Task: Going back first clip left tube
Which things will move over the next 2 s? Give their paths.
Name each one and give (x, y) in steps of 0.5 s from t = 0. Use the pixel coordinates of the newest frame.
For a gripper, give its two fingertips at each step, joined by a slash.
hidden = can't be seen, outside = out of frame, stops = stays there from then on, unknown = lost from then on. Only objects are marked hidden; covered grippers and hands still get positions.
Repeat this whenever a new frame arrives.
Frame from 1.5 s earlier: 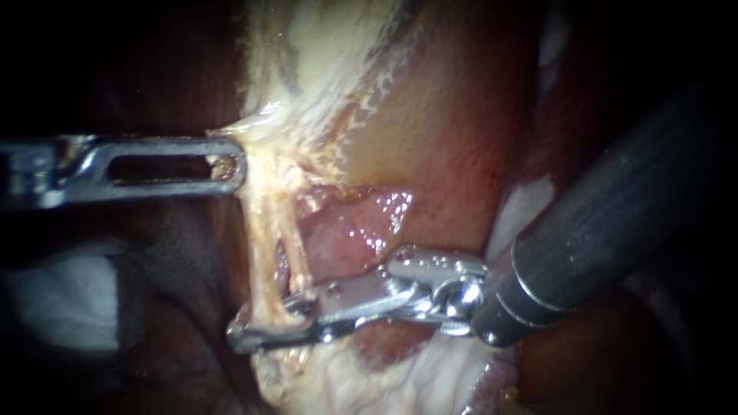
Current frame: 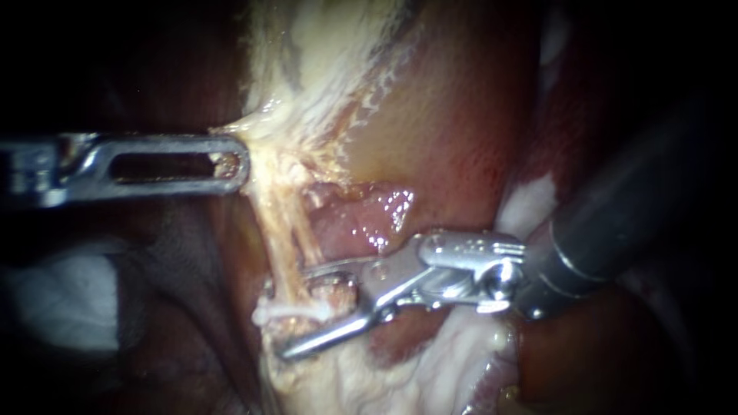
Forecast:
white surgical clip: (293, 311) (291, 314) (289, 316) (324, 322) (336, 323)
pale gallbladder with tubes: (311, 121) (311, 122) (311, 122) (339, 127) (357, 129)
left gripper: (250, 164)/(243, 156) (250, 164)/(243, 156) (249, 164)/(243, 156) (307, 184)/(300, 175) (341, 186)/(334, 176)
right gripper: (280, 353)/(272, 285) (370, 330)/(357, 251) (459, 308)/(442, 218) (473, 303)/(455, 212) (472, 302)/(454, 211)

